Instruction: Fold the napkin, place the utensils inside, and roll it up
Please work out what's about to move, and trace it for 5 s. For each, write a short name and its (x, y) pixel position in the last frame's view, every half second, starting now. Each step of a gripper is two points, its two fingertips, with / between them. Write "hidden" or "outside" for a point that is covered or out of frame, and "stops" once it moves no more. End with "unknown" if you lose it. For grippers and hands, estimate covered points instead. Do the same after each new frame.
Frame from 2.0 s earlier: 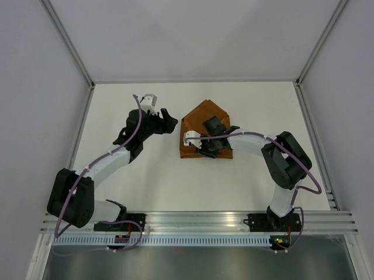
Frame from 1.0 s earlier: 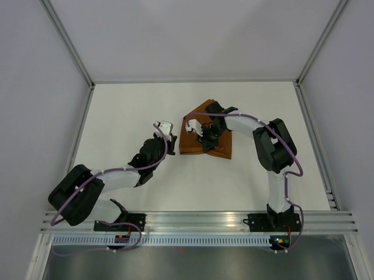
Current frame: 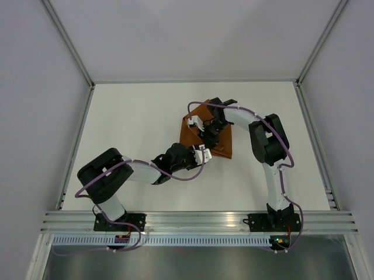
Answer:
brown cloth napkin: (206, 132) (207, 132) (207, 133) (209, 133) (210, 134) (210, 133) (208, 132) (204, 133) (201, 133) stops
robot's left gripper: (200, 151)/(203, 158) (200, 148)/(202, 156) (201, 146)/(203, 155) (201, 143)/(204, 153) (205, 149)/(205, 152) (206, 152)/(206, 152) (206, 152)/(206, 152) (208, 153)/(208, 153) (209, 154)/(209, 154) stops
robot's right gripper: (205, 151)/(205, 150) (205, 152)/(205, 151) (205, 153)/(205, 152) (205, 154)/(205, 153) (207, 153)/(207, 152) (207, 153)/(207, 152) (209, 154)/(209, 150) (212, 154)/(213, 148) (214, 153)/(215, 147) (221, 148)/(223, 140) (224, 147)/(225, 134)

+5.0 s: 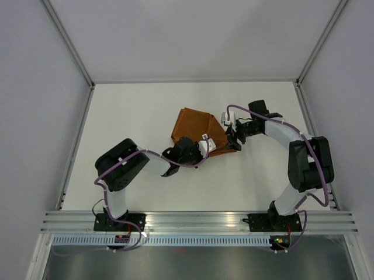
robot's left gripper: (209, 157)/(209, 157) (208, 158)/(208, 158) (208, 158)/(208, 158) (206, 157)/(206, 157) (206, 157)/(206, 157) (206, 157)/(206, 157) (206, 157)/(206, 157) (203, 156)/(205, 159) (197, 151)/(201, 156) (197, 148)/(202, 155) (204, 159)/(207, 168)
robot's right gripper: (224, 148)/(225, 134) (219, 164)/(217, 149) (213, 160)/(211, 145) (211, 155)/(208, 141) (215, 157)/(212, 144) (219, 158)/(215, 145) (219, 156)/(216, 147) (218, 154)/(217, 151) (220, 154)/(219, 153) (219, 156)/(219, 154) (217, 159)/(217, 158)

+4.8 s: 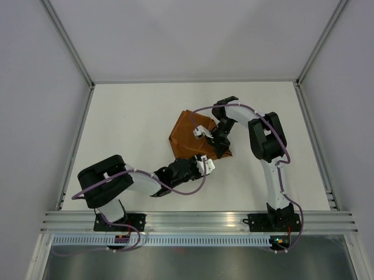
brown cloth napkin: (197, 138) (200, 140) (202, 140) (203, 140) (198, 141) (196, 142) stops
robot's left gripper: (204, 158)/(208, 166) (205, 157)/(208, 167) (207, 155)/(209, 165) (209, 161)/(209, 163) (208, 161)/(208, 162) (206, 161)/(207, 162) (205, 162)/(205, 163) (205, 163)/(205, 164) (204, 163)/(204, 164) (200, 159)/(202, 162) (181, 142)/(185, 144)
robot's right gripper: (218, 158)/(217, 157) (217, 162)/(217, 161) (217, 163)/(217, 163) (217, 163)/(217, 163) (217, 161)/(216, 157) (226, 149)/(227, 141) (216, 166)/(214, 154) (208, 166)/(205, 156) (206, 163)/(205, 161) stops

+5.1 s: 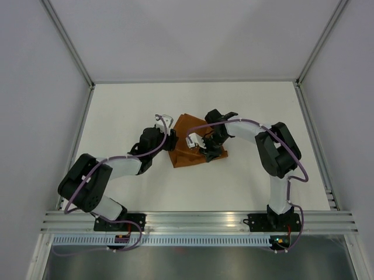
brown cloth napkin: (195, 142) (201, 140) (208, 143) (212, 144) (213, 145) (214, 145) (213, 147) (210, 148) stops
robot's left gripper: (170, 134)/(178, 137) (172, 135)/(183, 141) (199, 152)/(205, 164) (209, 156)/(213, 169) (214, 159)/(216, 169) (217, 163)/(217, 167) (220, 164)/(221, 166) (216, 166)/(217, 168) (213, 168)/(214, 168) stops
robot's right gripper: (208, 161)/(207, 160) (211, 159)/(210, 158) (217, 163)/(216, 163) (219, 165)/(219, 165) (220, 166)/(220, 165) (221, 167)/(221, 166) (222, 165)/(223, 161) (230, 143)/(234, 137) (230, 153)/(232, 141) (225, 174)/(223, 162) (223, 175)/(221, 164)

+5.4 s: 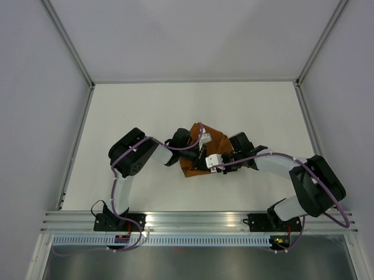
brown cloth napkin: (209, 151) (205, 151) (203, 151) (203, 153) (205, 156) (208, 158) (211, 156) (216, 154) stops
robot's left gripper: (214, 170)/(214, 171) (208, 165)/(209, 167) (181, 150)/(186, 152) (186, 157)/(192, 162) (203, 169)/(208, 179) (209, 173)/(210, 177) (215, 174)/(215, 174) (217, 172)/(217, 172) (221, 170)/(221, 170) (222, 172)/(222, 172) (222, 173)/(222, 173)
robot's right gripper: (218, 168)/(218, 166) (214, 167)/(214, 165) (213, 168)/(212, 166) (210, 172)/(210, 171) (212, 177)/(212, 176) (213, 177)/(213, 177) (216, 171)/(216, 168) (226, 146)/(228, 140) (227, 168)/(228, 158) (224, 175)/(223, 164) (224, 175)/(223, 170)

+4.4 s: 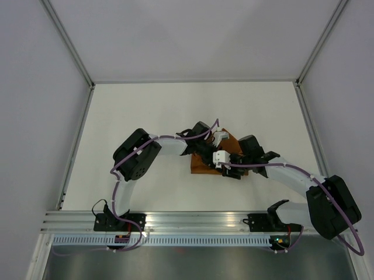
robot's left gripper: (222, 171)/(222, 171) (222, 173)/(222, 173) (218, 171)/(220, 171) (205, 158)/(208, 158) (189, 153)/(196, 155) (206, 166)/(211, 177) (215, 166)/(218, 179) (217, 166)/(219, 174) (220, 170)/(221, 173) stops
robot's right gripper: (224, 175)/(224, 164) (224, 177)/(223, 169) (222, 173)/(222, 171) (219, 170)/(219, 169) (220, 169)/(219, 168) (221, 171)/(221, 170) (222, 172)/(222, 171) (222, 172)/(222, 172) (223, 173)/(223, 171) (225, 162)/(225, 156) (231, 162)/(234, 153)

